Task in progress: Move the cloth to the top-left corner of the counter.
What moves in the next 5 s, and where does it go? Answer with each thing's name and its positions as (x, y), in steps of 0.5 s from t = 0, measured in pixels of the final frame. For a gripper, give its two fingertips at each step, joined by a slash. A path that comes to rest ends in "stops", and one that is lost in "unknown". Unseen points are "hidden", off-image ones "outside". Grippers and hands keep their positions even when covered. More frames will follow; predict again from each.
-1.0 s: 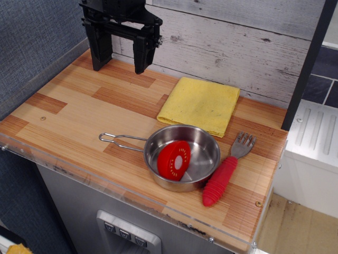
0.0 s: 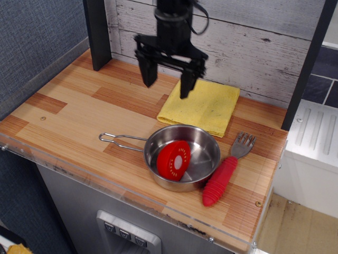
folded yellow cloth: (200, 106) (200, 106) (200, 106) (190, 103) (179, 99) (169, 96) (150, 90) (132, 85) stops
black robot gripper: (148, 87)/(184, 98) (168, 95)/(202, 105) (183, 98)/(216, 107) (172, 97)/(204, 106) (162, 96)/(192, 105) (152, 95)/(180, 104) (133, 90)/(160, 99) (118, 84)/(143, 94) (122, 77)/(147, 85) (118, 54)/(145, 62) (105, 56)/(136, 68)

